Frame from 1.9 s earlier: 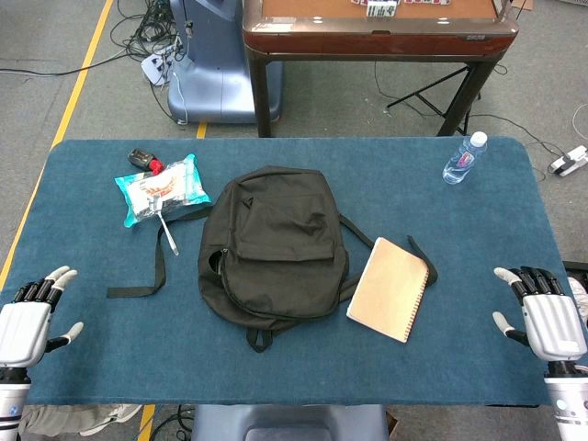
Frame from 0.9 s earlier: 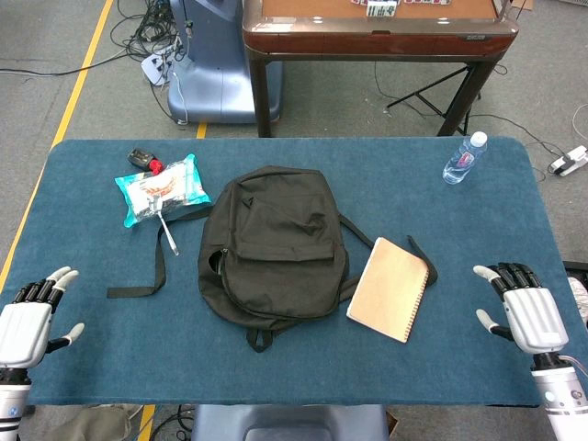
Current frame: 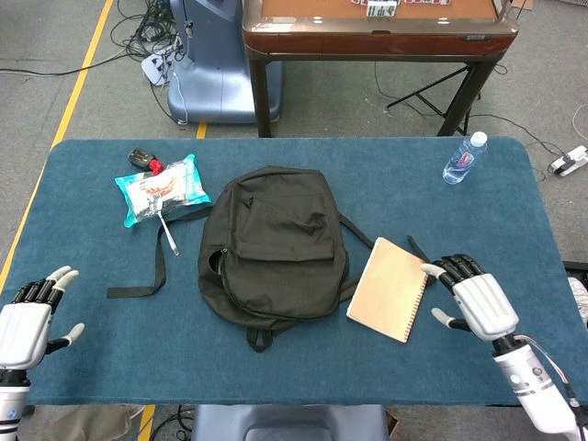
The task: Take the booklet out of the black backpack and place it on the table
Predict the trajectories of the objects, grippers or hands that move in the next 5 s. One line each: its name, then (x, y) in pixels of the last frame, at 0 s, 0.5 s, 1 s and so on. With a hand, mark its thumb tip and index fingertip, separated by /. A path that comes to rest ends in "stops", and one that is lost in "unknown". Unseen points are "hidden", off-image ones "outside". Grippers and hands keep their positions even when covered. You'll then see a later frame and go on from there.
left robot hand: (83, 325)/(78, 272) (85, 324)/(81, 271) (83, 324)/(78, 271) (81, 325)/(75, 273) (82, 325)/(77, 273) (83, 325)/(78, 273) (85, 325)/(80, 273) (86, 323)/(82, 271) (103, 312)/(105, 261) (165, 304)/(180, 259) (229, 298)/(253, 262)
right robot hand: (434, 311)/(422, 266) (375, 329)/(350, 288) (322, 327)/(294, 290) (295, 325)/(262, 280) (293, 308)/(264, 257) (292, 300)/(266, 248) (294, 296)/(269, 242) (286, 281)/(275, 257) (282, 260)/(277, 243) (294, 223)/(294, 203) (303, 205)/(305, 186)

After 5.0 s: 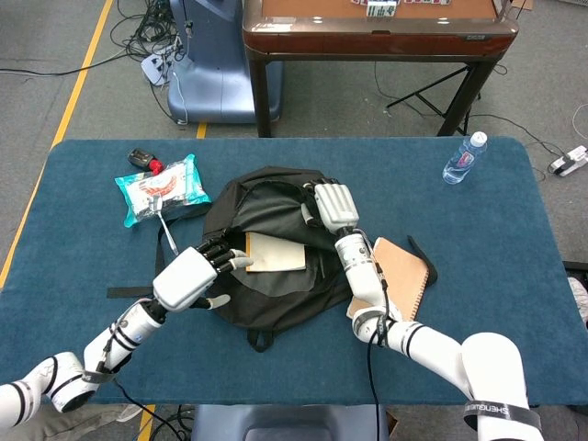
white booklet with yellow spine: (275, 252) (275, 252) (275, 252) (275, 252) (275, 252) (276, 251) (276, 247) (264, 244) (235, 240) (159, 201) (169, 212)
left robot hand: (229, 298)/(253, 262) (245, 287)/(270, 256) (245, 286)/(269, 259) (246, 276)/(267, 247) (249, 273)/(268, 243) (253, 264)/(263, 241) (254, 257)/(258, 239) (239, 248)/(239, 233) (201, 241)/(200, 232) (128, 224)/(125, 214) (148, 223)/(143, 208)
right robot hand: (303, 205)/(305, 186) (300, 208)/(300, 188) (297, 207)/(298, 187) (295, 208)/(296, 188) (295, 209)/(297, 190) (297, 209)/(298, 189) (300, 206)/(302, 186) (303, 206)/(306, 187) (303, 211)/(306, 192) (287, 243)/(285, 226) (290, 283)/(271, 237)

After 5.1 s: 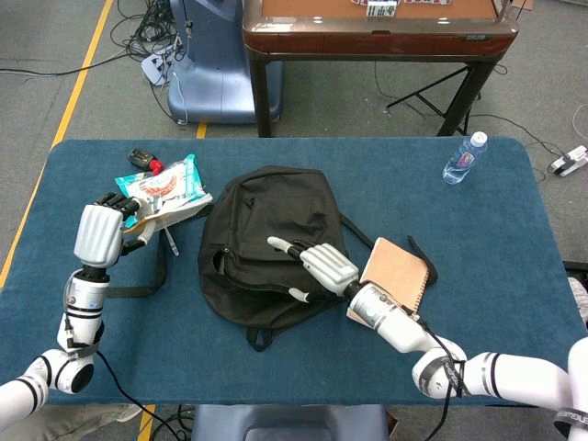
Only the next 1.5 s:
white booklet with yellow spine: (171, 214) (201, 234) (199, 260) (201, 263)
left robot hand: (153, 223)/(146, 207) (191, 251)/(189, 238) (183, 281)/(175, 228) (117, 288)/(103, 236)
right robot hand: (290, 290)/(268, 240) (346, 269)/(332, 215) (403, 263)/(397, 209) (447, 273)/(442, 232)

